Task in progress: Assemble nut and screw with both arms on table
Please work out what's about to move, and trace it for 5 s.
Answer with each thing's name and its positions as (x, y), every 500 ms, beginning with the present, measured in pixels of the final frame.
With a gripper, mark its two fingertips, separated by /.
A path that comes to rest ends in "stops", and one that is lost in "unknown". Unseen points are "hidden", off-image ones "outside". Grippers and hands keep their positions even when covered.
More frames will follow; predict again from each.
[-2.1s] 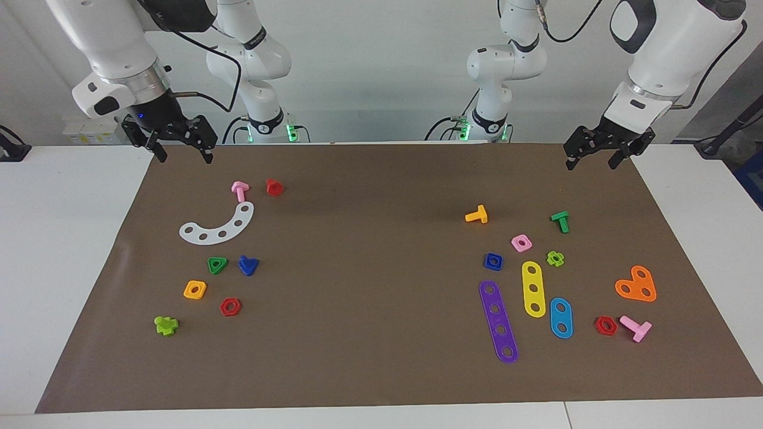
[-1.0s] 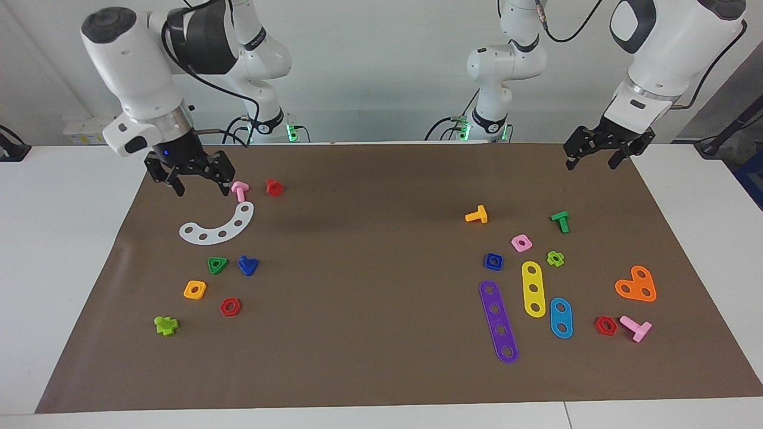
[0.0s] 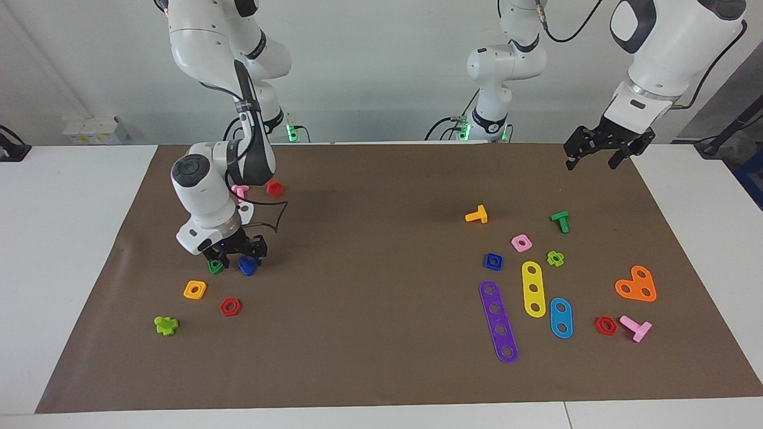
blue screw with triangular head: (248, 266) (248, 266) (248, 266) (248, 265) (259, 258) (349, 252) (386, 254) stops
robot's left gripper: (573, 166)/(612, 165) (573, 166)/(612, 165) (573, 166)/(612, 165) (573, 166)/(612, 165) (573, 166)/(612, 165) (573, 166)/(612, 165) (570, 166)/(610, 165) (557, 167)/(597, 168) (555, 175)/(595, 176) (520, 215)/(556, 215) (498, 250)/(531, 252)
robot's right gripper: (227, 265)/(258, 263) (235, 267)/(253, 266) (236, 270)/(254, 268) (242, 270)/(248, 269) (253, 260)/(259, 260) (347, 256)/(353, 255) (385, 263)/(391, 264) (387, 264)/(390, 264) (378, 263)/(396, 265) (310, 246)/(347, 254) (220, 203)/(258, 212)

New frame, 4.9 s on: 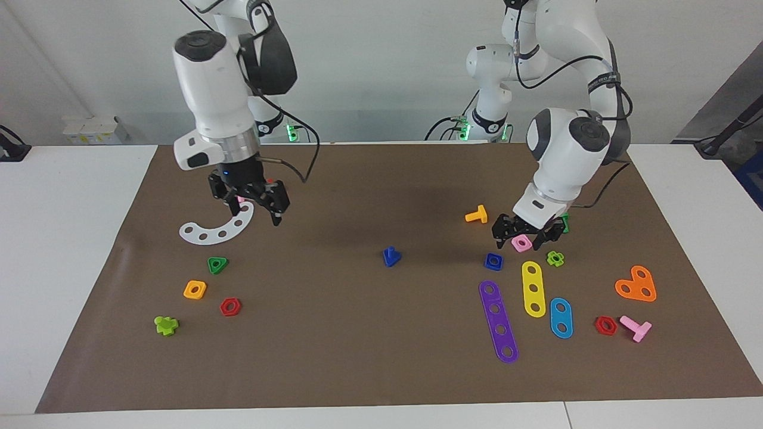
blue square nut: (494, 261) (494, 261) (494, 261) (494, 261) (494, 261) (494, 261) (492, 260) (480, 258) (429, 252) (408, 253) (398, 251)
robot's left gripper: (502, 245)/(535, 246) (486, 263)/(516, 268) (479, 258)/(506, 266) (481, 258)/(505, 266) (483, 257)/(503, 265) (486, 257)/(502, 263) (488, 257)/(504, 262) (463, 253)/(480, 256) (418, 249)/(434, 249) (393, 252)/(410, 251) (384, 248)/(401, 248)
robot's right gripper: (240, 215)/(277, 224) (177, 164)/(217, 170) (172, 159)/(213, 164) stops

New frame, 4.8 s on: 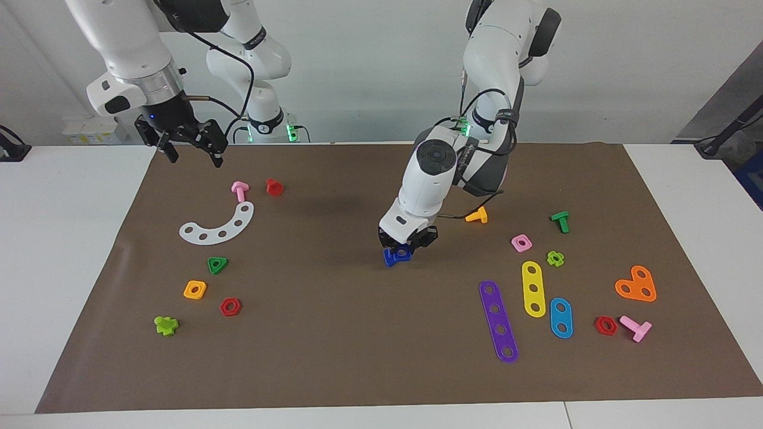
robot's left gripper: (385, 249)/(402, 249) (383, 247)/(399, 247) (381, 245)/(397, 245) (382, 245)/(398, 245) (383, 246)/(399, 246) (381, 249)/(398, 249) (378, 249)/(401, 249) (410, 251)/(436, 248) (518, 220)/(545, 219) (570, 190)/(602, 190) (578, 171)/(617, 170)

